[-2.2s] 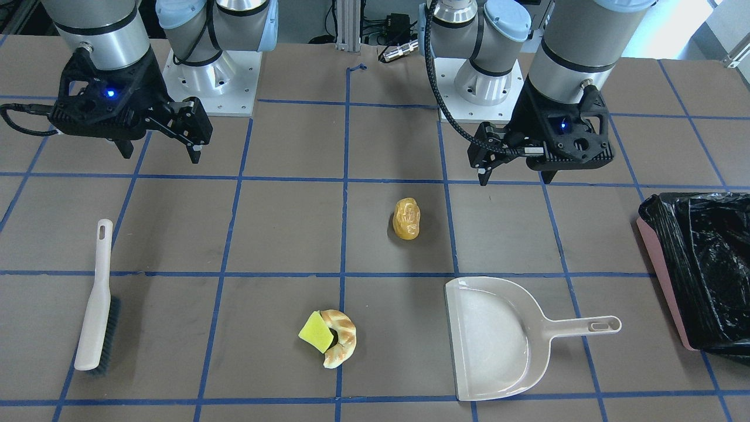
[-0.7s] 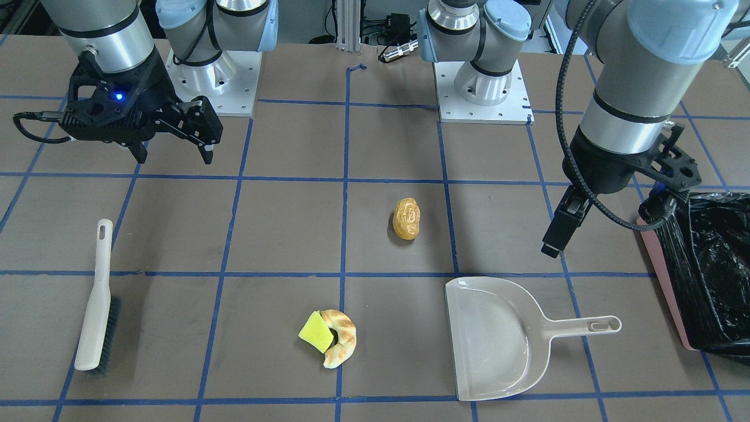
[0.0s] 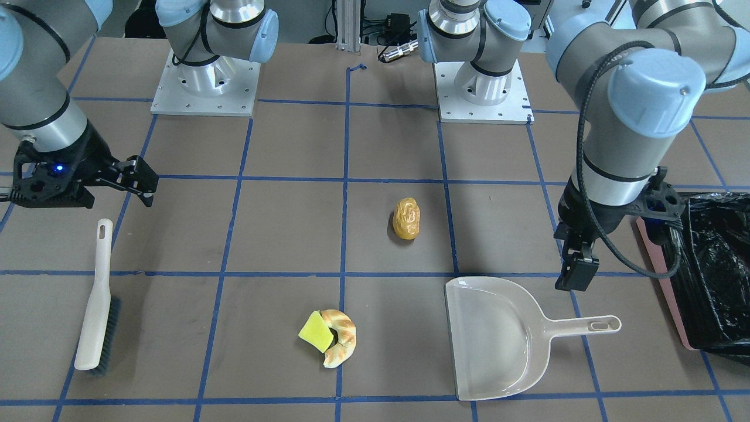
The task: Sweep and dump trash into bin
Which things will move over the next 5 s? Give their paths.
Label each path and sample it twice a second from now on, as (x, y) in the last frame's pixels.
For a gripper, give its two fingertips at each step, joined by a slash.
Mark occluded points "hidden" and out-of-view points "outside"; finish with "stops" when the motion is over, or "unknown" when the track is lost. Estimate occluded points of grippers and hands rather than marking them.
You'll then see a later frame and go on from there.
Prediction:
white hand brush: (97, 307) (97, 307) (97, 307) (97, 307) (97, 307) (97, 307) (97, 307) (98, 307) (99, 306) (87, 310) (118, 315)
white dustpan: (506, 335) (506, 335) (506, 335) (506, 335) (506, 335) (506, 335) (506, 335) (506, 335) (506, 335) (504, 340) (489, 348)
robot's left gripper: (561, 240)/(562, 287) (571, 256)/(585, 306) (601, 284)/(617, 337) (600, 309)/(617, 361) (588, 306)/(597, 355) (600, 296)/(610, 341) (598, 306)/(610, 350) (591, 313)/(604, 356) (580, 319)/(588, 353) (579, 328)/(583, 344) (571, 333)/(575, 350)
robot's right gripper: (150, 201)/(95, 202) (113, 221)/(58, 221) (113, 230)/(63, 232) (119, 245)/(69, 249) (124, 252)/(76, 256) (124, 251)/(80, 254) (126, 250)/(91, 252) (116, 252)/(96, 253) (113, 251)/(99, 251) (105, 251)/(91, 252) (106, 257)/(90, 257)

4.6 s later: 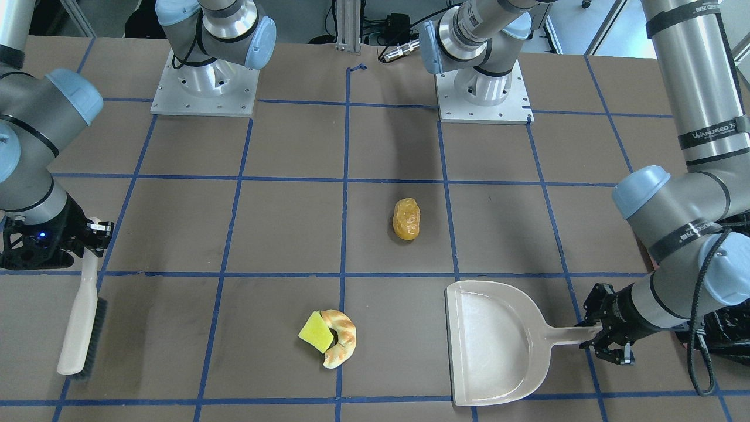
white hand brush: (83, 311) (126, 316) (172, 316) (220, 312) (268, 309) (302, 305) (326, 301) (342, 296) (341, 288) (329, 264) (310, 233)
white dustpan: (504, 341) (486, 350) (465, 352) (442, 351) (419, 350) (402, 347) (390, 344) (376, 338) (357, 330) (362, 324) (381, 319)
yellow and green sponge: (315, 332) (315, 332) (315, 332) (315, 332) (315, 332) (326, 331) (345, 328) (357, 326) (354, 322) (363, 317) (379, 311)
curved croissant: (340, 338) (340, 338) (340, 338) (340, 338) (340, 338) (348, 336) (363, 332) (373, 328) (369, 324) (381, 320) (401, 317)
robot's left gripper: (578, 329)/(582, 345) (568, 333)/(573, 351) (537, 337)/(541, 355) (508, 336)/(512, 355) (486, 331)/(489, 349) (470, 328)/(473, 345) (459, 330)/(461, 347) (446, 331)/(447, 348) (430, 334)/(428, 350) (441, 337)/(439, 354) (465, 330)/(463, 347)
robot's right gripper: (100, 252)/(85, 252) (119, 259)/(103, 259) (215, 245)/(202, 244) (271, 234)/(258, 232) (299, 246)/(286, 244) (325, 241)/(312, 241) (344, 238)/(332, 237) (361, 237)/(348, 236) (358, 222)/(345, 221) (341, 188)/(328, 186) (328, 170)/(314, 168)

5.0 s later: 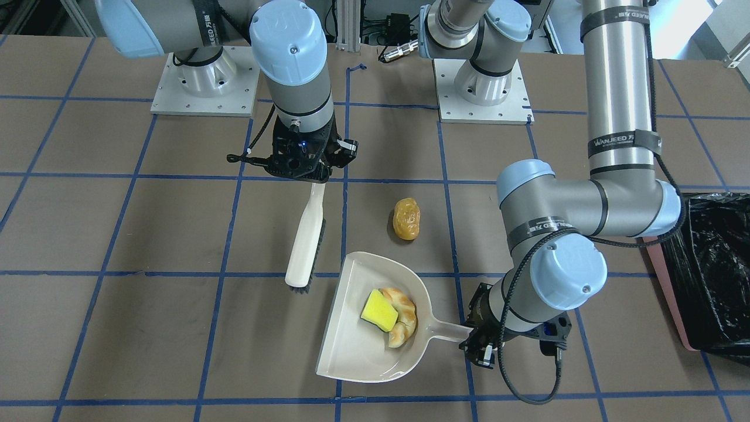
white hand brush: (309, 232) (319, 211) (329, 191) (339, 170) (359, 179) (376, 189) (383, 196) (398, 200) (390, 197) (375, 192) (360, 187)
white dustpan: (381, 319) (419, 294) (457, 269) (496, 244) (491, 243) (483, 241) (471, 237) (457, 241) (441, 237) (424, 232) (407, 227)
golden-brown potato: (407, 219) (407, 219) (407, 219) (407, 219) (407, 219) (407, 219) (408, 220) (419, 223) (412, 219) (398, 213) (385, 207)
yellow and green sponge: (380, 311) (415, 287) (451, 262) (487, 238) (483, 237) (477, 235) (468, 231) (451, 235) (435, 233) (420, 230) (405, 226)
curved croissant: (401, 316) (436, 292) (471, 267) (506, 242) (503, 240) (496, 238) (487, 234) (469, 236) (453, 235) (438, 233) (422, 230)
robot's left gripper: (465, 330)/(464, 347) (518, 302)/(518, 320) (562, 266)/(562, 283) (577, 242)/(579, 257) (565, 238)/(568, 252) (554, 228)/(558, 242) (542, 222)/(546, 235) (523, 225)/(526, 238) (509, 228)/(511, 241) (495, 233)/(495, 246) (477, 236)/(477, 249)
robot's right gripper: (327, 170)/(314, 167) (322, 139)/(309, 137) (332, 121)/(320, 118) (361, 120)/(349, 117) (380, 133)/(369, 130) (388, 142)/(378, 140) (396, 144)/(385, 143) (410, 148)/(399, 147) (427, 152)/(416, 150) (419, 134)/(407, 132) (381, 126)/(368, 124)

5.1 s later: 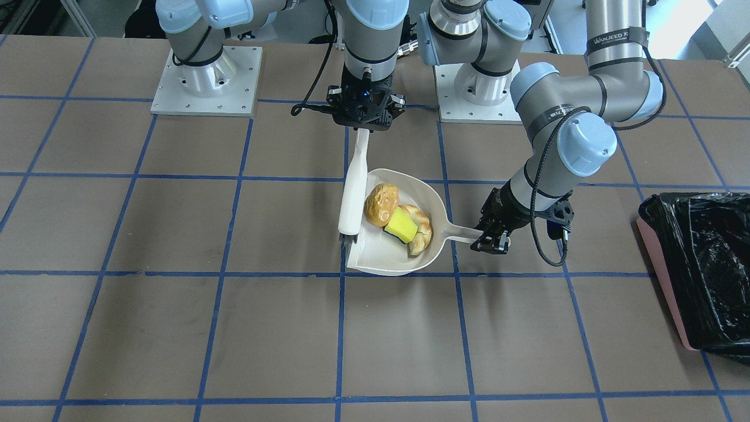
white hand brush: (355, 185) (299, 208) (243, 231) (187, 254) (148, 277) (110, 299) (90, 313) stops
white dustpan: (402, 225) (443, 240) (483, 254) (524, 269) (602, 281) (683, 294) (736, 290) (749, 264) (749, 242) hidden hidden
golden-brown potato: (381, 205) (418, 216) (455, 227) (492, 238) (570, 247) (650, 255) (707, 248) (733, 221) (747, 216) (748, 221) (749, 227)
yellow and green sponge: (401, 225) (439, 238) (478, 252) (517, 265) (598, 276) (683, 286) (736, 279) (749, 252) hidden hidden hidden
curved croissant: (417, 230) (457, 243) (496, 256) (536, 269) (617, 276) (700, 282) (748, 286) hidden hidden hidden hidden
robot's left gripper: (474, 236)/(474, 249) (480, 234)/(479, 247) (526, 250)/(527, 265) (599, 271)/(603, 288) (681, 282)/(691, 300) outside outside outside outside outside outside
robot's right gripper: (368, 129)/(356, 127) (339, 136)/(326, 135) (298, 152)/(284, 151) (211, 192)/(196, 190) (145, 225)/(131, 223) (109, 246)/(94, 245) (108, 258)/(93, 257) stops

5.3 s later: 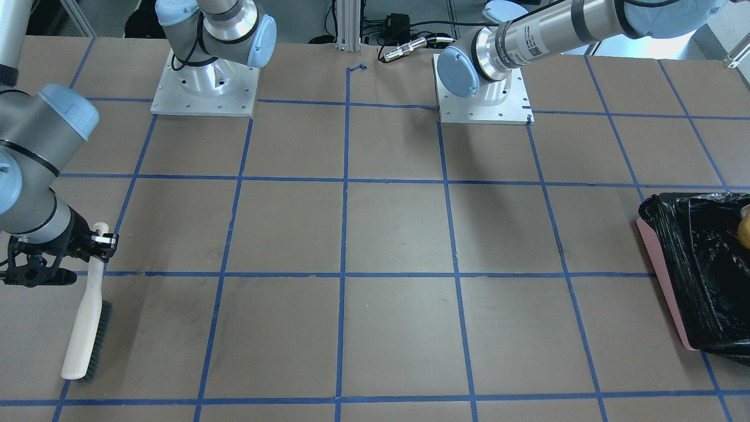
white dustpan: hidden hidden hidden hidden (749, 264) (734, 325) (689, 348) (633, 350) (582, 348) (546, 359) (534, 363)
robot's left gripper: outside outside outside outside outside outside outside (731, 343)/(740, 364) (674, 339)/(679, 359) (626, 350)/(631, 368) (613, 348)/(619, 366)
robot's right gripper: (104, 257)/(90, 256) (104, 258)/(88, 257) (112, 258)/(75, 256) (104, 260)/(53, 256) (112, 237)/(57, 234) (141, 194)/(83, 190) (152, 176)/(90, 173) (156, 170)/(93, 168) (187, 167)/(127, 162) (234, 171)/(177, 168) (226, 173)/(169, 169)

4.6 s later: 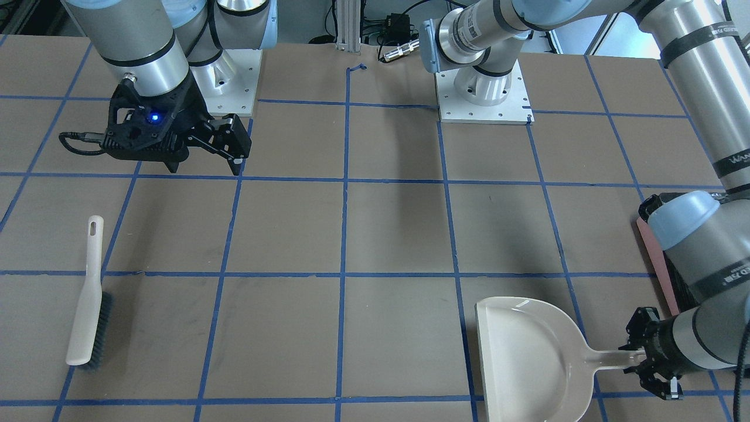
white dustpan: (539, 361) (533, 363) (520, 345) (509, 329) stops
robot's left gripper: (622, 353)/(628, 371) (609, 344)/(615, 361) (588, 322)/(593, 339) (583, 315)/(587, 331) (583, 314)/(588, 330) (585, 306)/(592, 337) (590, 302)/(601, 348) (639, 314)/(658, 366) (649, 304)/(657, 359) (649, 287)/(625, 331) (618, 259)/(564, 284)
robot's right gripper: (235, 171)/(179, 168) (221, 174)/(163, 170) (204, 175)/(146, 169) (205, 174)/(147, 168) (204, 174)/(146, 169) (204, 174)/(147, 168) (205, 176)/(148, 170) (205, 173)/(148, 167) (202, 168)/(144, 162) stops

